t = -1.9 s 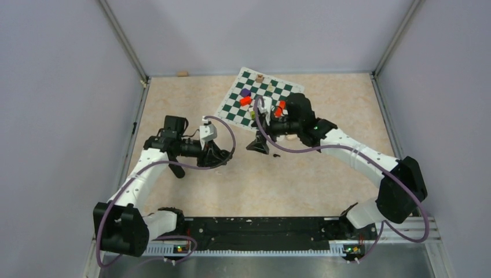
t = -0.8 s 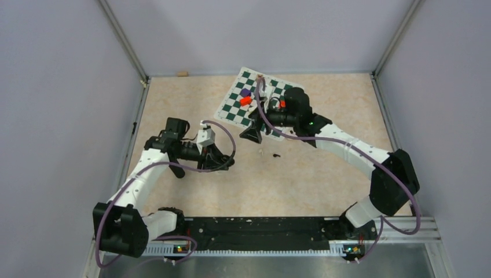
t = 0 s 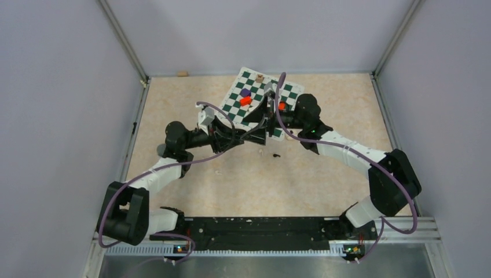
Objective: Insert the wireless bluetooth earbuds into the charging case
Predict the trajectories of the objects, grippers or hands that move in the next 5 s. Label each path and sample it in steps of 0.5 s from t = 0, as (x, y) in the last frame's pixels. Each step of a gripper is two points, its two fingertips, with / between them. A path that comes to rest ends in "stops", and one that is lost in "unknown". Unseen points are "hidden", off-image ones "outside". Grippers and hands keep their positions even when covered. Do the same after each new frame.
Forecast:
black charging case: (241, 135) (241, 135) (242, 134) (230, 125) (222, 121) (220, 121) (219, 121) (219, 121) (219, 121) (229, 120) (244, 119)
black earbud: (276, 155) (276, 155) (276, 155) (276, 155) (276, 155) (276, 155) (276, 155) (275, 154) (273, 152) (275, 129) (280, 100)
robot's left gripper: (243, 136)/(244, 141) (245, 137)/(246, 143) (246, 140)/(246, 145) (236, 130)/(237, 135) (227, 124)/(229, 130) (226, 123)/(228, 129) (226, 124)/(227, 129) (226, 124)/(227, 129) (226, 124)/(227, 129) (229, 126)/(230, 131) (248, 125)/(249, 130)
robot's right gripper: (240, 136)/(243, 119) (241, 132)/(245, 116) (247, 123)/(251, 109) (256, 117)/(266, 104) (273, 144)/(281, 134) (273, 159)/(278, 149) (272, 161)/(275, 153) (275, 158)/(276, 154) (271, 153)/(271, 151) (277, 112)/(278, 110) (281, 98)/(282, 95)

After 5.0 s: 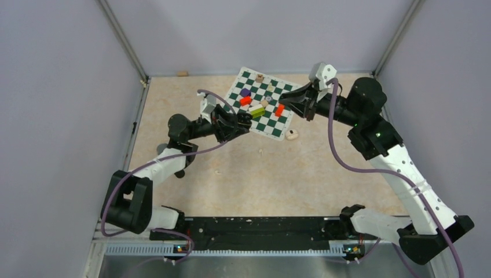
black charging case: (244, 119) (256, 126) (260, 130) (259, 131) (259, 132) (259, 133) (259, 134) (259, 134) (259, 134) (259, 136) (259, 140)
black earbud: (280, 100) (269, 117) (262, 128) (260, 131) (259, 133) (258, 134) hidden hidden hidden hidden hidden
robot's left gripper: (248, 125)/(249, 130) (261, 132)/(261, 137) (265, 136)/(265, 141) (266, 138)/(266, 143) (267, 140)/(266, 145) (267, 141)/(266, 145) (267, 141)/(266, 146) (266, 141)/(265, 146) (265, 140)/(264, 145) (264, 142)/(262, 148) (263, 144)/(261, 149)
robot's right gripper: (280, 98)/(282, 95) (265, 120)/(265, 118) (262, 125)/(262, 123) (260, 129)/(260, 126) (259, 130)/(259, 127) (257, 132)/(258, 129) (257, 133)/(257, 130) (256, 135)/(257, 130) (256, 135)/(256, 121) (267, 122)/(271, 104) (265, 127)/(271, 110)

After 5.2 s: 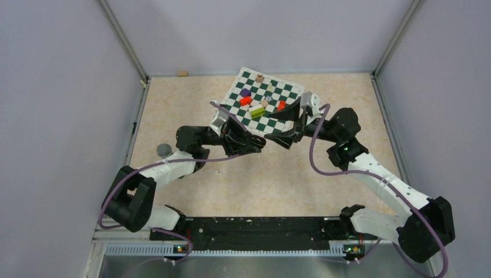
black charging case: (259, 141) (262, 134) (274, 145) (280, 152) (290, 160) (297, 167) stops
robot's left gripper: (263, 143)/(261, 149) (265, 139)/(265, 143) (277, 147)/(280, 149) (280, 155)/(284, 157) (281, 154)/(295, 159) (277, 152)/(291, 159) (230, 101)/(245, 110) (230, 112)/(244, 123) (231, 112)/(245, 121) (232, 113)/(245, 121) (239, 121)/(251, 127)
robot's right gripper: (265, 133)/(268, 115) (275, 109)/(291, 88) (326, 89)/(356, 83) (325, 92)/(355, 85) (324, 92)/(354, 85) (321, 93)/(349, 86) (292, 114)/(310, 104) (287, 131)/(304, 123) (284, 140)/(300, 131) (288, 138)/(296, 133) (283, 128)/(289, 117)

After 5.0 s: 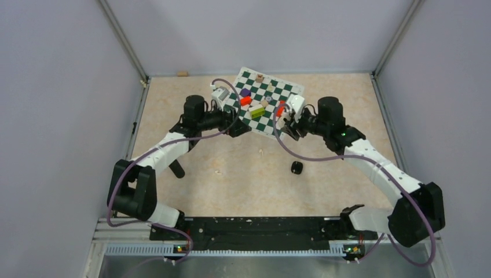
cream charging case: (287, 129) hidden hidden hidden (266, 142) (259, 135) (259, 132) (259, 131) (259, 133) (259, 136) (260, 140)
robot's left gripper: (240, 122)/(251, 128) (257, 134)/(264, 142) (266, 144)/(269, 148) (267, 145)/(268, 147) (265, 144)/(265, 147) (259, 135)/(260, 139) (259, 134)/(260, 137) (258, 133)/(259, 136) (260, 136)/(260, 140) (259, 134)/(261, 143) (259, 137)/(260, 151)
robot's right gripper: (282, 128)/(288, 117) (269, 151)/(270, 138) (267, 150)/(269, 137) (266, 157)/(268, 132) (278, 123)/(287, 102) (271, 132)/(273, 120) (264, 137)/(266, 126) (263, 138)/(264, 131) (261, 138)/(261, 135) (262, 141)/(262, 138) (264, 143)/(264, 140)

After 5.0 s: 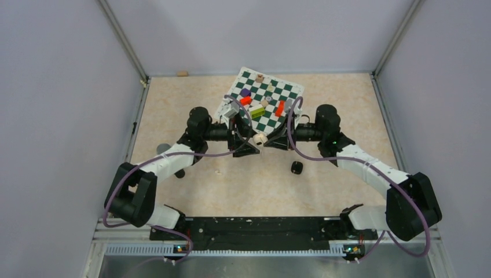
cream charging case: (260, 139) (264, 147) (264, 151) (264, 151) (265, 151) (266, 152) (267, 153) (256, 138) (229, 125) (214, 121) (213, 121)
robot's left gripper: (259, 136)/(260, 151) (261, 147)/(259, 160) (262, 151)/(262, 159) (263, 151)/(263, 157) (263, 152)/(263, 156) (264, 154)/(264, 158) (264, 156)/(264, 160) (255, 143)/(255, 147) (216, 119)/(218, 123) (211, 124)/(213, 129) (211, 125)/(213, 130)
robot's right gripper: (264, 142)/(264, 139) (267, 150)/(268, 147) (268, 152)/(268, 149) (268, 153)/(268, 149) (268, 153)/(268, 150) (269, 155)/(269, 146) (271, 149)/(273, 135) (277, 136)/(281, 118) (264, 137)/(271, 125) (256, 143)/(258, 137) (259, 153)/(261, 148)

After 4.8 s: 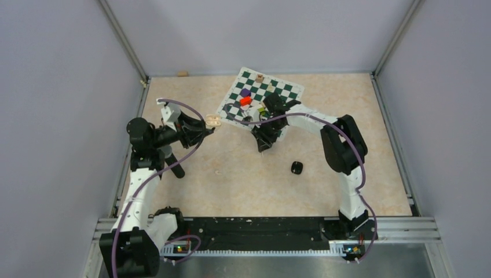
cream charging case: (213, 121) (213, 122) (214, 122) (222, 124) (242, 124) (257, 126) (258, 129) stops
white earbud: (260, 151) (260, 151) (259, 152) (266, 127) (270, 118) (269, 124) (268, 127) (267, 127) (264, 128) stops
robot's left gripper: (211, 125)/(213, 129) (211, 126)/(213, 131) (211, 126)/(213, 131) (215, 126)/(217, 130) (243, 131)/(243, 136) (255, 131)/(255, 135) stops
robot's right gripper: (259, 151)/(261, 146) (259, 154)/(260, 149) (259, 153)/(259, 152) (262, 123)/(262, 121) (270, 114)/(271, 111) (270, 126)/(271, 122) (267, 124)/(268, 121) (266, 127)/(266, 124) (264, 129)/(265, 126) stops

